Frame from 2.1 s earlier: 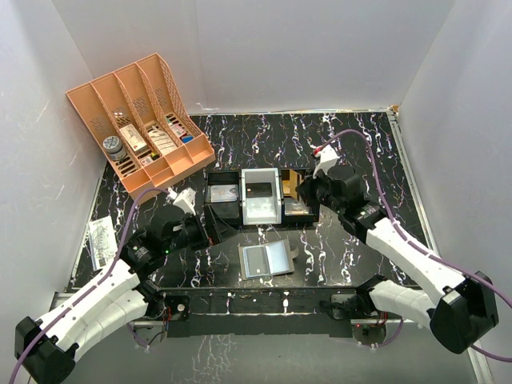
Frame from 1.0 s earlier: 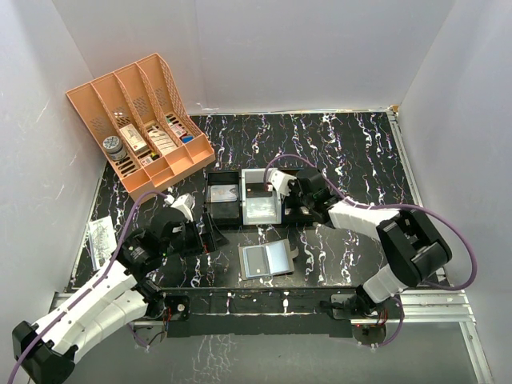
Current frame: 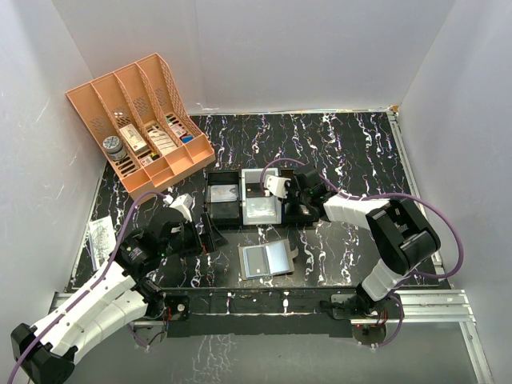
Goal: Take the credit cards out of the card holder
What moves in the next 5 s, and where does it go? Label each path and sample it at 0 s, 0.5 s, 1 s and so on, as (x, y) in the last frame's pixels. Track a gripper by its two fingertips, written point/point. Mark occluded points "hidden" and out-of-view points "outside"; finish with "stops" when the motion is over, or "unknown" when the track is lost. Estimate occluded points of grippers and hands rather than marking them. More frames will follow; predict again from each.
robot's left gripper: (204, 247)/(228, 241) (204, 247)/(228, 241) (206, 246)/(229, 240) (206, 246)/(229, 240) (205, 247)/(229, 241) (205, 247)/(229, 241) (200, 244)/(223, 236) (188, 246)/(211, 236) (188, 247)/(211, 236) (193, 247)/(216, 237) (205, 250)/(227, 242)
robot's right gripper: (294, 191)/(296, 185) (293, 187)/(298, 177) (287, 185)/(296, 183) (291, 204)/(298, 203) (287, 196)/(295, 196) (286, 189)/(299, 189) (282, 189)/(302, 191) (248, 251)/(269, 247) (247, 257)/(268, 252) (253, 257)/(263, 255) (252, 256)/(265, 255)

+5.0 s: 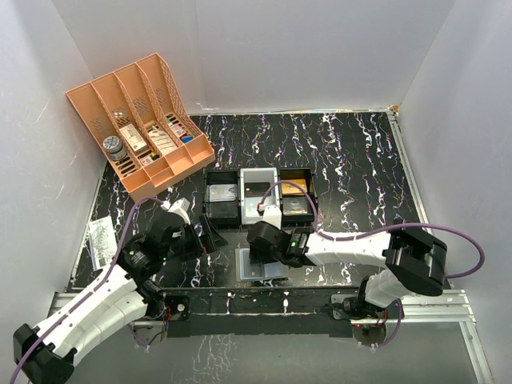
robot's left gripper: (204, 250)/(227, 241) (195, 251)/(218, 242) (197, 252)/(220, 242) (200, 253)/(224, 244) (217, 257)/(235, 251) (231, 254)/(244, 248) (239, 259)/(250, 254) (240, 262)/(252, 258) (243, 260)/(254, 257) (250, 262)/(257, 260) (250, 263)/(257, 261)
robot's right gripper: (251, 255)/(264, 253) (245, 258)/(264, 254) (248, 255)/(261, 253) (253, 254)/(255, 253) (259, 254)/(260, 255) (259, 254)/(260, 255) (259, 254)/(260, 255) (259, 255)/(260, 255) (259, 254)/(260, 255) (259, 256)/(261, 256) (260, 244)/(271, 247)

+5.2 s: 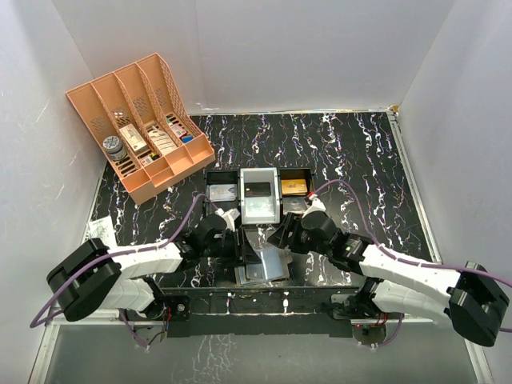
black credit card: (254, 265) (268, 264) (271, 264) (272, 264) (272, 264) (272, 264) (269, 265) (268, 265) (266, 264) stops
robot's left gripper: (253, 263)/(261, 261) (264, 265)/(277, 263) (256, 259)/(271, 257) (252, 259)/(267, 257) (257, 262)/(270, 259) (262, 263)/(270, 259) (258, 262)/(267, 258) (257, 262)/(268, 257) (250, 260)/(265, 255) stops
robot's right gripper: (269, 239)/(282, 242) (276, 240)/(290, 244) (274, 246)/(281, 248) (273, 258)/(279, 259) (278, 259)/(283, 260) (277, 259)/(281, 260) (277, 255)/(283, 255) (272, 258)/(276, 258) (272, 260)/(275, 261) (274, 259)/(278, 259) (269, 262)/(272, 262)

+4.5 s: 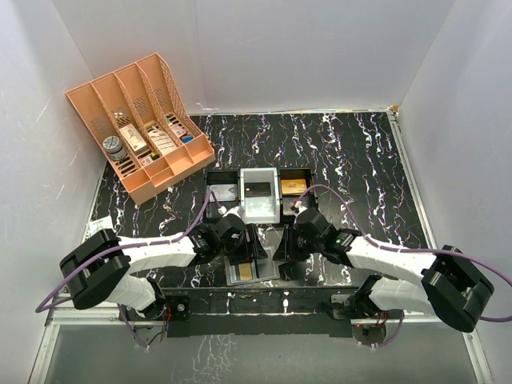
robot's left gripper: (251, 259)/(266, 255) (252, 259)/(266, 255) (254, 260)/(264, 255) (251, 263)/(256, 261) (253, 264)/(254, 264) (250, 264)/(251, 264) (250, 264)/(251, 264) (250, 264)/(251, 264) (249, 264)/(250, 264) (249, 264)/(250, 263) (250, 263)/(255, 261)
robot's right gripper: (273, 258)/(277, 258) (269, 262)/(271, 263) (268, 262)/(270, 263) (268, 262)/(270, 263) (268, 262)/(270, 262) (268, 261)/(270, 262) (260, 254)/(265, 255) (263, 259)/(268, 260) (265, 258)/(272, 259) (259, 257)/(265, 258) (259, 258)/(264, 259)

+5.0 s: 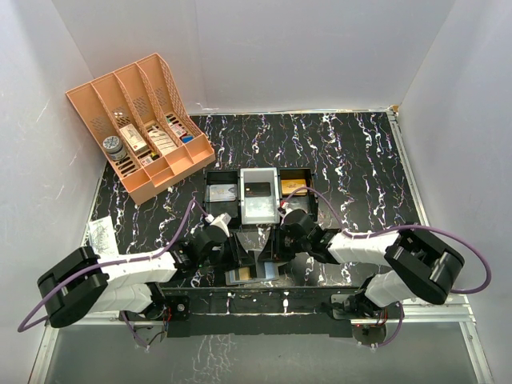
black credit card: (256, 264) (254, 264) (252, 264) (247, 260) (245, 252) (247, 245) (246, 243) (247, 242) (249, 239) stops
robot's left gripper: (250, 263)/(255, 262) (252, 265)/(254, 265) (248, 264)/(249, 264) (243, 261)/(245, 261) (240, 251)/(241, 251) (243, 245)/(244, 245) (238, 242)/(239, 241) (243, 242)/(244, 242) stops
robot's right gripper: (259, 258)/(264, 259) (259, 258)/(264, 259) (260, 258)/(267, 259) (256, 250)/(270, 251) (250, 242)/(270, 245) (257, 239)/(273, 241) (258, 247)/(271, 248) (257, 242)/(265, 243) (253, 240)/(257, 240) stops

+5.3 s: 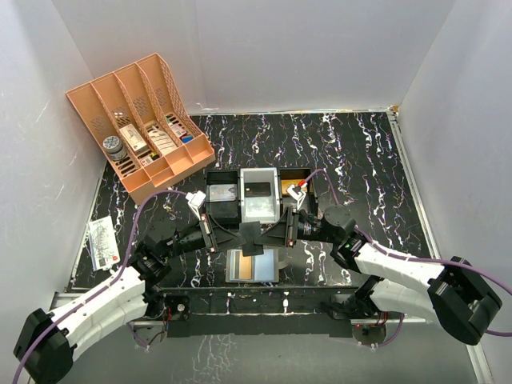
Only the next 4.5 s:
black credit card: (251, 238) (252, 241) (253, 242) (257, 228) (262, 212) (266, 196) (256, 195) hidden hidden hidden
robot's left gripper: (246, 241)/(246, 241) (247, 242)/(247, 242) (248, 243)/(248, 243) (247, 244)/(248, 244) (221, 227)/(240, 227) (183, 214)/(213, 214) (166, 213)/(195, 208) (169, 213)/(198, 209) stops
robot's right gripper: (254, 239)/(255, 239) (254, 237)/(255, 237) (254, 239)/(254, 239) (254, 239)/(254, 239) (259, 217)/(260, 216) (265, 195)/(267, 194) (254, 199)/(255, 198) (259, 190)/(261, 188) (258, 185)/(259, 183) (256, 184)/(257, 182)

